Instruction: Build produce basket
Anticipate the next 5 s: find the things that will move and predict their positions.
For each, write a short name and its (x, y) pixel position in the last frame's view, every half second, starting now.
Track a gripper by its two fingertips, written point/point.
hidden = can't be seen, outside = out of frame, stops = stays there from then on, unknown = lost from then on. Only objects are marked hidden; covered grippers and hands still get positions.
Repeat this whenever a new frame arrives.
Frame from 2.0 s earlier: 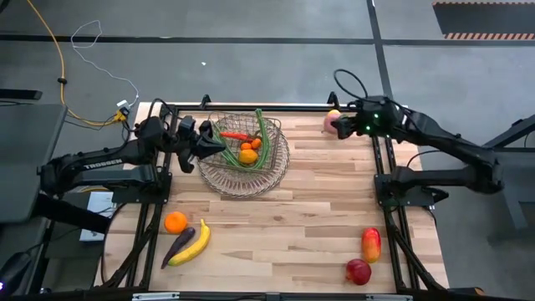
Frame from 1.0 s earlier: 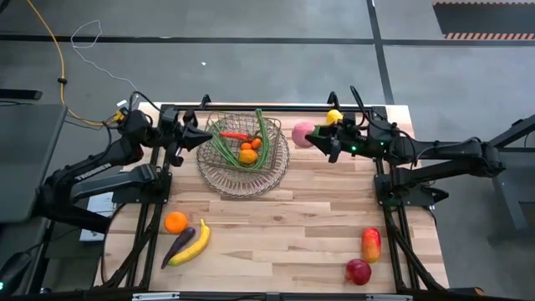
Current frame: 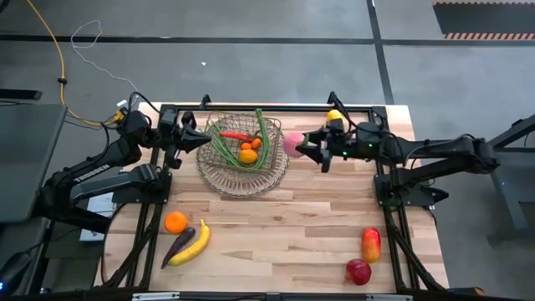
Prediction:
pink peach: (294, 145) (253, 139) (232, 139) stops
robot's left gripper: (210, 139)/(210, 139) (208, 131)/(208, 131) (208, 128)/(208, 128) (208, 128)/(208, 128) (208, 126)/(208, 126) (208, 127)/(208, 127) (203, 124)/(203, 124) (203, 128)/(203, 128) (207, 125)/(207, 125) (216, 128)/(216, 128) (223, 137)/(223, 137)
robot's right gripper: (296, 146)/(298, 137) (251, 136)/(257, 128) (226, 141)/(235, 137) (229, 146)/(240, 143) (230, 144)/(242, 141) (224, 144)/(240, 141) (219, 143)/(232, 132) (236, 155)/(243, 138) (260, 158)/(264, 139) (286, 151)/(287, 133) (294, 148)/(293, 130)

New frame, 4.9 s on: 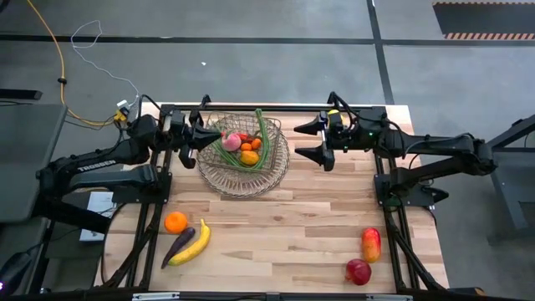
yellow pear: (334, 119) (334, 121) (333, 120) (331, 119) (328, 118) (327, 116) (314, 125) (302, 138) stops
robot's right gripper: (295, 149)/(293, 130) (309, 110)/(324, 110) (325, 111)/(342, 114) (325, 112)/(343, 114) (321, 117)/(338, 118) (321, 117)/(336, 117) (307, 121)/(320, 114) (297, 146)/(304, 135) stops

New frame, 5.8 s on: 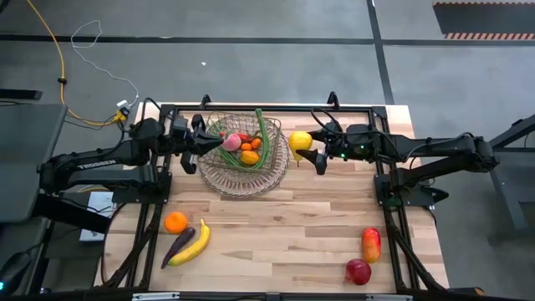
yellow pear: (300, 143) (300, 144) (300, 144) (300, 144) (300, 144) (300, 144) (300, 144) (296, 144) (274, 143) (242, 130) (242, 135)
robot's right gripper: (296, 151)/(303, 136) (296, 152)/(302, 137) (296, 151)/(302, 137) (296, 151)/(302, 136) (296, 151)/(302, 135) (296, 151)/(302, 136) (296, 151)/(302, 136) (296, 151)/(302, 136) (271, 148)/(279, 135) (237, 137)/(248, 126) (237, 140)/(250, 133)

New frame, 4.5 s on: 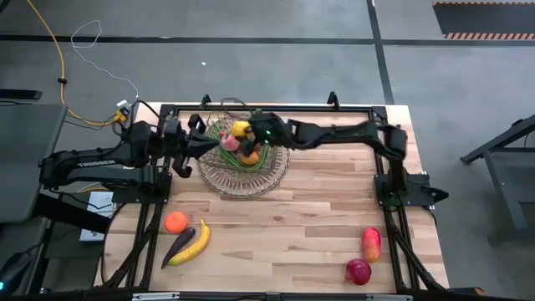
yellow pear: (242, 130) (242, 135) (243, 135) (247, 135) (252, 138) stops
robot's left gripper: (219, 143)/(219, 143) (216, 142)/(216, 142) (216, 142)/(216, 142) (216, 142)/(216, 142) (216, 142)/(216, 142) (216, 142)/(216, 142) (216, 139)/(216, 139) (217, 138)/(217, 138) (219, 141)/(219, 141) (221, 142)/(221, 142) (231, 146)/(231, 146)
robot's right gripper: (237, 137)/(248, 126) (237, 140)/(250, 133) (238, 139)/(251, 135) (240, 137)/(254, 134) (245, 138)/(262, 134) (243, 131)/(260, 123) (264, 131)/(278, 113) (302, 131)/(314, 117) (307, 136)/(314, 121) (300, 144)/(305, 125) (301, 153)/(303, 131)

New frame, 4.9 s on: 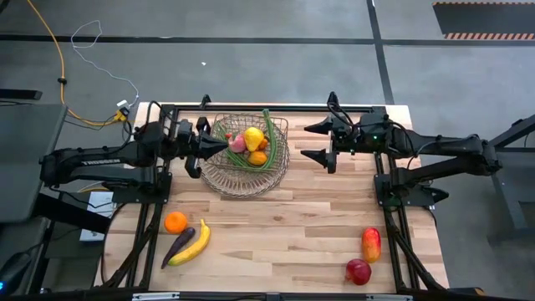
red-orange mango: (371, 244) (371, 244) (371, 244) (371, 244) (371, 244) (371, 244) (370, 245) (355, 234) (322, 194) (296, 139) (295, 135)
robot's right gripper: (300, 152)/(303, 130) (301, 155)/(304, 137) (339, 210)/(357, 205) (361, 235)/(384, 234) (361, 237)/(384, 236) (358, 241)/(381, 239) (361, 240)/(379, 238) (352, 231)/(366, 229) (301, 195)/(308, 189) (288, 139)/(294, 128) (288, 134)/(293, 123)

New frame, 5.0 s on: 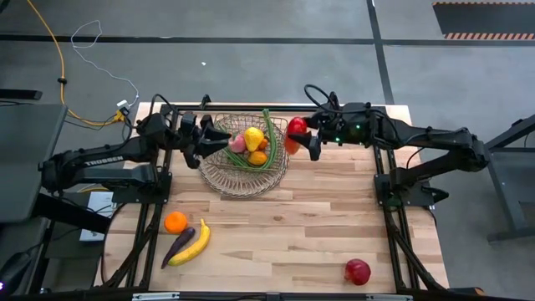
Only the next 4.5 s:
red-orange mango: (295, 135) (292, 133) (263, 144) (261, 144) (260, 144) (255, 139) (246, 130) (243, 129) (242, 131) (241, 133)
robot's left gripper: (231, 136)/(228, 144) (235, 129)/(229, 144) (253, 137)/(250, 152) (260, 141)/(257, 156) (260, 144)/(257, 154) (255, 139)/(254, 149) (248, 130)/(248, 140) (235, 119)/(235, 130) (239, 121)/(239, 132) (241, 131)/(242, 140)
robot's right gripper: (288, 134)/(293, 123) (286, 132)/(291, 120) (259, 142)/(262, 130) (254, 142)/(257, 131) (254, 143)/(256, 132) (257, 143)/(259, 131) (263, 136)/(268, 121) (295, 154)/(299, 137) (319, 149)/(318, 136) (320, 148)/(319, 136)

